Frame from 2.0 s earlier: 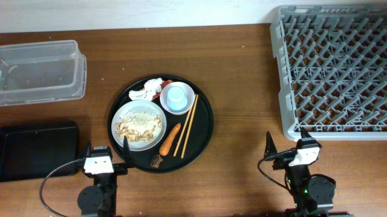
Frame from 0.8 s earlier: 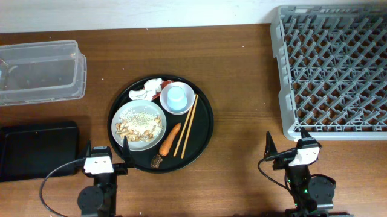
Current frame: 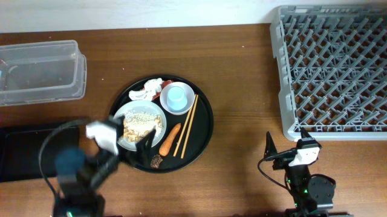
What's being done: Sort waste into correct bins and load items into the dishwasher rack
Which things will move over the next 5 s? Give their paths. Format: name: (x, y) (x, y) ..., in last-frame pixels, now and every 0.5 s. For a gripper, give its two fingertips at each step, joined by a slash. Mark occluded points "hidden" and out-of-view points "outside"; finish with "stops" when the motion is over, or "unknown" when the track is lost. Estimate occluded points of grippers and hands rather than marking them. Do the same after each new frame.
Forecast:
robot's left gripper: (125, 116)/(154, 129) (144, 110)/(172, 115) (149, 117)/(171, 117) (155, 123)/(172, 123) (153, 122)/(169, 122) (156, 123)/(170, 123) (158, 126)/(167, 127) (158, 123)/(165, 123) (159, 126)/(166, 126) (162, 126)/(163, 126) (162, 125)/(162, 125)

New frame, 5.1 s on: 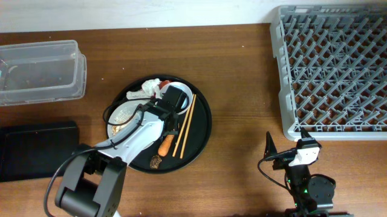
pale grey plate: (135, 125) (124, 118) (94, 116) (53, 129) (36, 140) (39, 132) (44, 123) (51, 114) (116, 125) (133, 131) (135, 130)
rice and food scraps: (134, 126) (122, 120) (91, 120) (54, 137) (43, 155) stops
robot's left gripper: (161, 125)/(161, 125) (155, 117)/(155, 117) (133, 106)/(133, 106) (67, 111)/(67, 111) (33, 117)/(33, 117) (29, 107)/(29, 107) (20, 115)/(20, 115) (33, 100)/(33, 100) (142, 109)/(142, 109) (152, 121)/(155, 120) (124, 80)/(139, 76)

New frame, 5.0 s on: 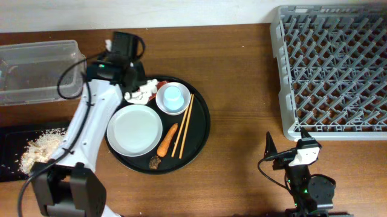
crumpled white napkin: (142, 92) (142, 92) (138, 96) (127, 75) hidden hidden (67, 66) stops
red wrapper: (155, 90) (155, 90) (154, 87) (127, 84) (116, 79) (116, 79) (116, 79) (116, 79) (116, 79) (117, 82) (94, 80)
robot's left gripper: (124, 80)/(139, 76) (130, 92)/(147, 87) (137, 99)/(137, 99) (122, 74)/(122, 74) (55, 36)/(55, 36) (29, 59)/(54, 44) (110, 56)/(130, 54) (110, 70)/(128, 68) (118, 75)/(129, 74) (122, 82)/(122, 82) (91, 37)/(91, 37)

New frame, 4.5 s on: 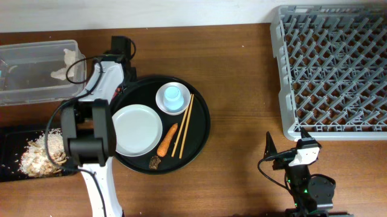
red wrapper: (117, 82) (94, 80) (72, 78) (54, 78) (51, 88) hidden (51, 88) stops
robot's left gripper: (122, 82)/(122, 82) (91, 37)/(91, 37) (48, 52)/(48, 52) (39, 64)/(41, 61) (60, 44)/(76, 31) (64, 101)/(81, 82) (25, 137)/(40, 102) stops
robot's right gripper: (269, 132)/(300, 129) (269, 132)/(300, 129) (269, 132)/(300, 129) (269, 132)/(300, 129) (269, 132)/(300, 129) (269, 132)/(300, 129) (269, 132)/(300, 129) (269, 132)/(300, 129) (269, 132)/(300, 129) (246, 151)/(260, 135) (245, 122)/(263, 113)

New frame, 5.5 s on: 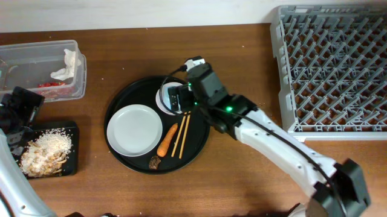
light blue cup: (173, 97) (173, 97) (173, 97) hidden hidden (174, 98) (174, 98) hidden (385, 59) (382, 79) hidden
robot's right gripper: (170, 92)/(198, 85) (162, 97)/(189, 90) (161, 96)/(186, 90) (162, 95)/(188, 88) (166, 98)/(185, 93) (166, 72)/(185, 69) (163, 101)/(185, 93) (168, 98)/(183, 93) (327, 27)/(344, 36) outside (369, 38)/(385, 54)

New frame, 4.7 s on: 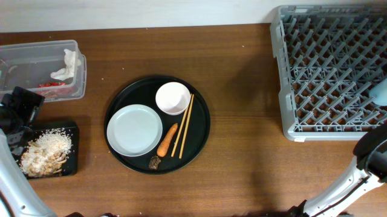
small pinkish-white bowl: (173, 98) (173, 98) (173, 98) (173, 98) (231, 62) (300, 25) (344, 29) (345, 40) (338, 42) (340, 42) (341, 42)
robot's right gripper: outside (269, 20)/(288, 24) (153, 98)/(162, 94) (155, 105)/(164, 102) (162, 95)/(162, 95) (319, 12)/(319, 13) (333, 16)/(333, 16) (345, 28)/(345, 28) (338, 28)/(338, 28) (347, 26)/(347, 26) (338, 30)/(338, 30)

